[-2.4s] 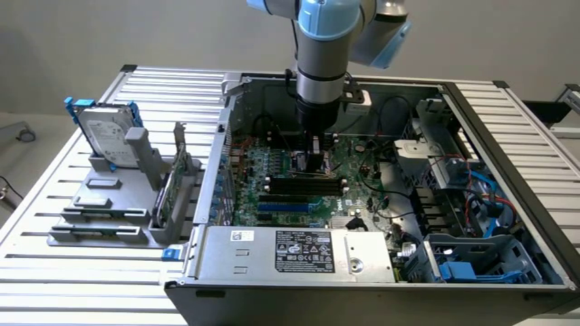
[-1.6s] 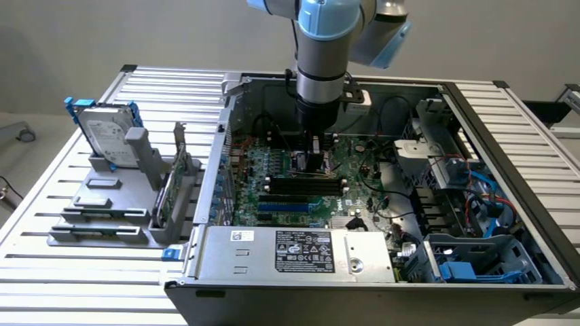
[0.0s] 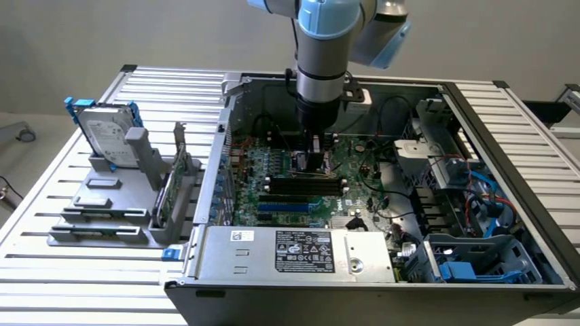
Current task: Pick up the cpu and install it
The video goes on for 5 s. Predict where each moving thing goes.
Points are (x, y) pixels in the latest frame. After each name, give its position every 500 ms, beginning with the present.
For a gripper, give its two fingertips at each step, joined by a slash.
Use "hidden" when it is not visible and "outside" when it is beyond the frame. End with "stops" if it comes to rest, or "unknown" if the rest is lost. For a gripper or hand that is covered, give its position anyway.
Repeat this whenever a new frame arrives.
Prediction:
gripper: (311, 171)/(309, 152) (311, 170)/(309, 151) (310, 170)/(309, 150) (309, 166)/(308, 154) (308, 162)/(307, 157) (301, 159)/(301, 159) (293, 159)/(293, 159) (288, 159)/(288, 158) stops

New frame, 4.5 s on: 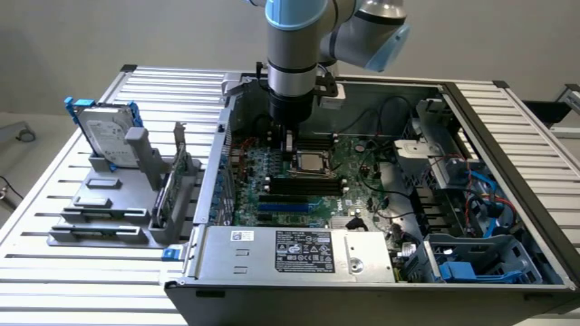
gripper: (287, 159)/(287, 158) (287, 159)/(287, 158) (289, 155)/(289, 155) (299, 152)/(299, 152) (311, 149)/(311, 149) (324, 141)/(324, 141) (337, 134)/(337, 134) (349, 133)/(349, 133) (361, 134)/(361, 133) (367, 136)/(367, 136) (367, 140)/(367, 140)

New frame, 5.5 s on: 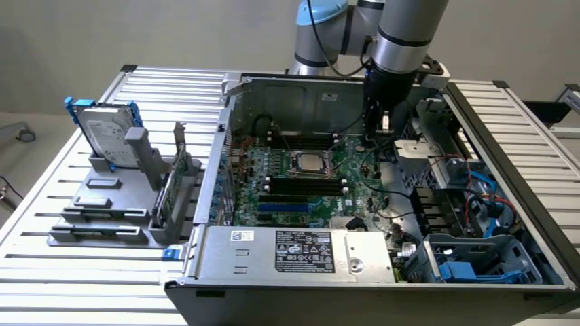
metal CPU socket load plate: (333, 152) (332, 152) (331, 152) (331, 151) (330, 151) (324, 151) (317, 154) (311, 161) stops
gripper: (367, 143)/(366, 143) (366, 147)/(365, 146) (361, 149)/(361, 148) (353, 148)/(353, 148) (346, 148)/(346, 148) (338, 147)/(338, 147) (333, 147)/(333, 147) (326, 148)/(326, 147) (317, 147)/(317, 146) (307, 146)/(307, 146) (299, 148)/(299, 148)

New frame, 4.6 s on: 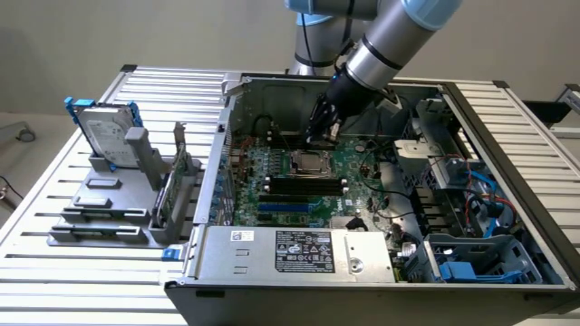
gripper: (305, 147)/(305, 147) (298, 149)/(298, 149) (296, 151)/(296, 151) (295, 152)/(295, 152) (295, 154)/(295, 154) stops

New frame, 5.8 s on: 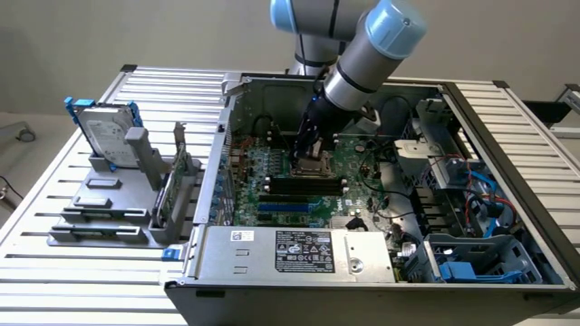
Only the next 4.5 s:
gripper: (293, 159)/(293, 159) (293, 160)/(293, 160) (293, 157)/(293, 157) (293, 158)/(293, 158) (293, 158)/(293, 158) (292, 157)/(292, 157) (290, 156)/(290, 155) (288, 154)/(288, 154) (284, 152)/(284, 151) (280, 147)/(280, 147)

